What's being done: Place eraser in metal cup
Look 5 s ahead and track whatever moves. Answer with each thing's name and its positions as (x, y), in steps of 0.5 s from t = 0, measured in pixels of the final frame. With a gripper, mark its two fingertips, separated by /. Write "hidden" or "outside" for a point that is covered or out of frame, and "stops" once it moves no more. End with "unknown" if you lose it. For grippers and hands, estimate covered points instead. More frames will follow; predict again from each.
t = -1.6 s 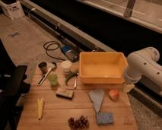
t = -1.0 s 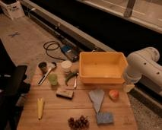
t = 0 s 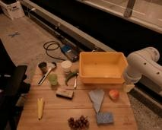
robot's right gripper: (125, 92)/(122, 77) (125, 92)/(122, 77) (123, 90)/(118, 75) (107, 89)/(102, 74) (107, 89)/(102, 74) (99, 89)/(93, 74) (79, 93)/(72, 78) (69, 96)/(62, 82) (67, 97)/(61, 83) (62, 100)/(57, 88) (62, 100)/(58, 88)

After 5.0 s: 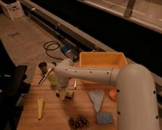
wooden eraser with black felt: (65, 94) (66, 94) (67, 94) (66, 95) (66, 95) (64, 83) (58, 65) (57, 63) (53, 60) (44, 56) (42, 57)
robot's right gripper: (62, 100)/(58, 88) (65, 100)/(63, 88) (69, 99)/(68, 87) (68, 98)/(67, 90) (66, 94)/(66, 93) (64, 82)/(64, 81) (58, 64)/(58, 63) (58, 63)/(58, 62) (54, 58)/(54, 58) (44, 54)/(44, 54) (42, 56)/(42, 55)

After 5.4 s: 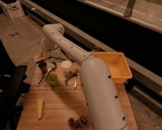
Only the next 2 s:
wooden eraser with black felt: (42, 58) (45, 61) (43, 62) (41, 63) (41, 64)
robot's right gripper: (44, 57)/(43, 56) (46, 60)/(46, 59) (44, 60)/(44, 59) (43, 62)/(42, 60) (44, 67)/(41, 58)

